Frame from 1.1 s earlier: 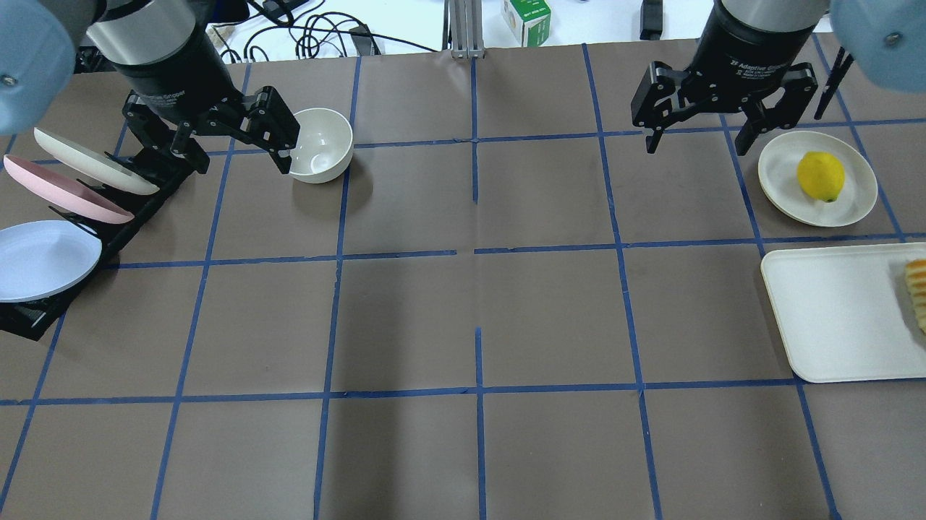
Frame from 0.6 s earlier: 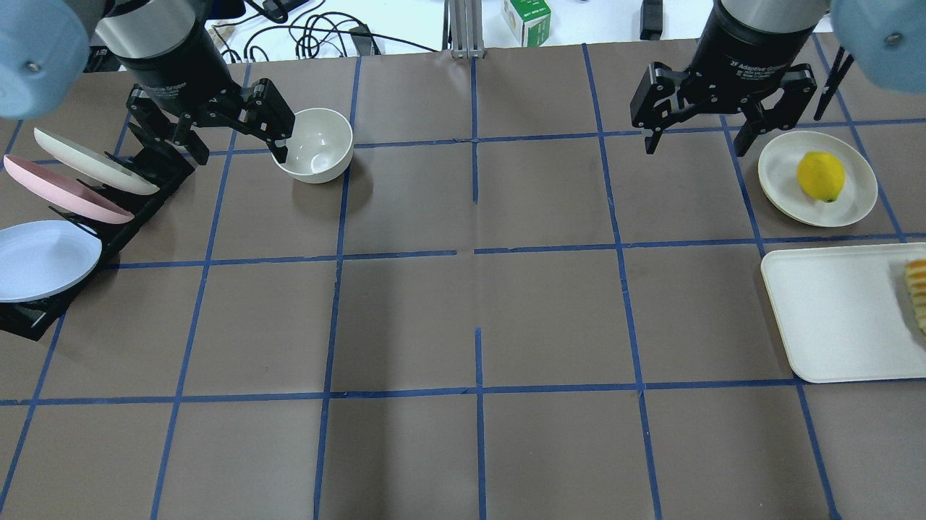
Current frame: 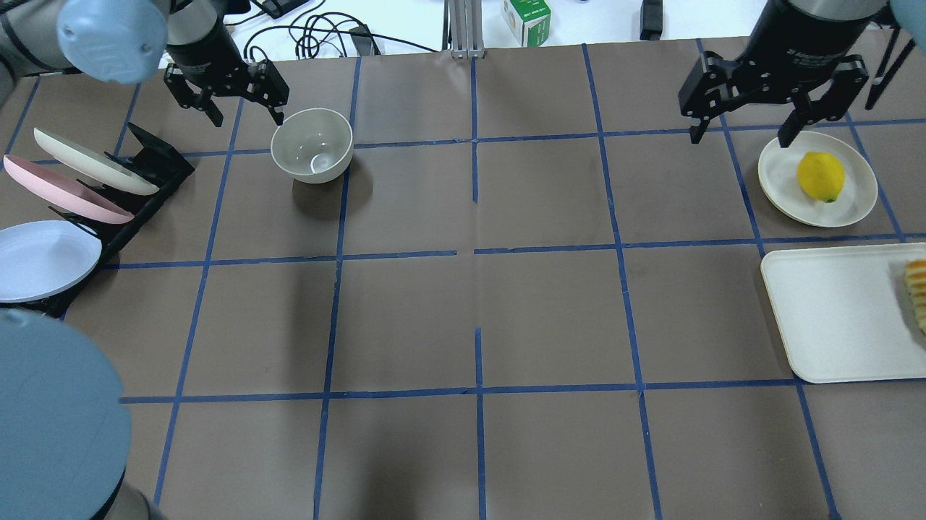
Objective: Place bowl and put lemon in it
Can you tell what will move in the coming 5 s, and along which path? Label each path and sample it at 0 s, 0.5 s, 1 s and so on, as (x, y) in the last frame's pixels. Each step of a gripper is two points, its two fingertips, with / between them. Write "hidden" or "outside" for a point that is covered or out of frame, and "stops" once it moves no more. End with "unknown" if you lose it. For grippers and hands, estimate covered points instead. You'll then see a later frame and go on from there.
white bowl: (313, 146) (313, 146) (313, 146) (315, 142) (319, 138) (370, 153) (454, 188) (472, 223) stops
yellow lemon: (820, 176) (820, 176) (820, 176) (820, 176) (820, 176) (823, 176) (828, 176) (845, 165) (786, 143) (666, 149) (578, 171)
robot's left gripper: (223, 124)/(278, 122) (239, 146)/(285, 144) (263, 162)/(302, 157) (287, 160)/(292, 159) (289, 150)/(289, 150) (340, 149)/(340, 149) (420, 198)/(420, 198) (435, 235)/(435, 235) (417, 234)/(430, 233) (349, 185)/(405, 180) (263, 170)/(329, 165)
robot's right gripper: (697, 139)/(778, 142) (756, 132)/(832, 135) (814, 134)/(880, 132) (820, 153)/(880, 153) (810, 171)/(867, 170) (799, 183)/(852, 183) (806, 184)/(843, 184) (821, 172)/(862, 173) (761, 149)/(805, 152) (638, 154)/(683, 157) (554, 179)/(597, 182)

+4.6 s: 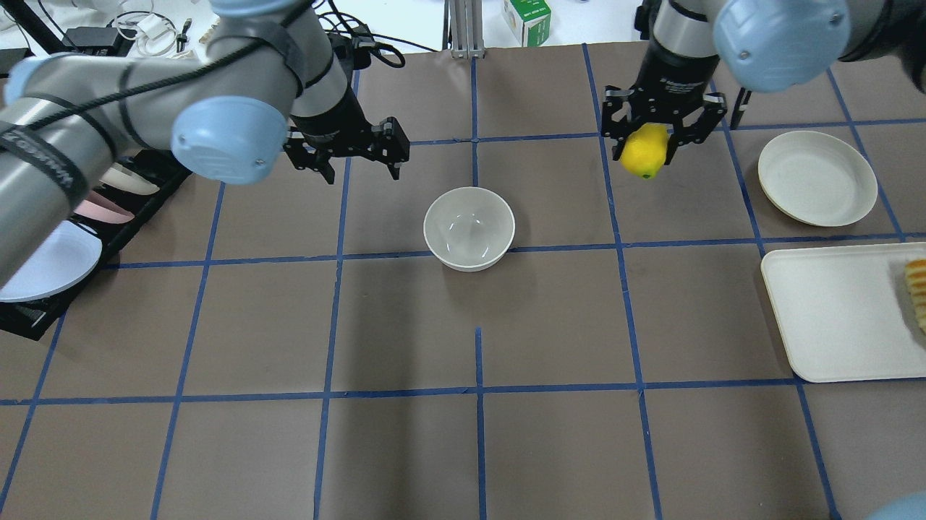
yellow lemon: (645, 150) (565, 175) (503, 200) (473, 217) (472, 236) stops
robot's left gripper: (335, 180)/(394, 175) (251, 171)/(318, 166) (224, 176)/(295, 172) (220, 175)/(291, 173) (221, 174)/(291, 175) (218, 171)/(289, 171) (214, 177)/(287, 174) (204, 178)/(278, 176) (206, 175)/(280, 173) (205, 166)/(278, 163) (207, 161)/(281, 158)
robot's right gripper: (619, 158)/(663, 161) (541, 182)/(583, 186) (482, 207)/(521, 210) (455, 223)/(491, 225) (456, 242)/(491, 244) (456, 248)/(493, 250) (452, 225)/(505, 230) (519, 176)/(581, 184) (603, 140)/(672, 145) (637, 143)/(711, 146) (647, 141)/(724, 144)

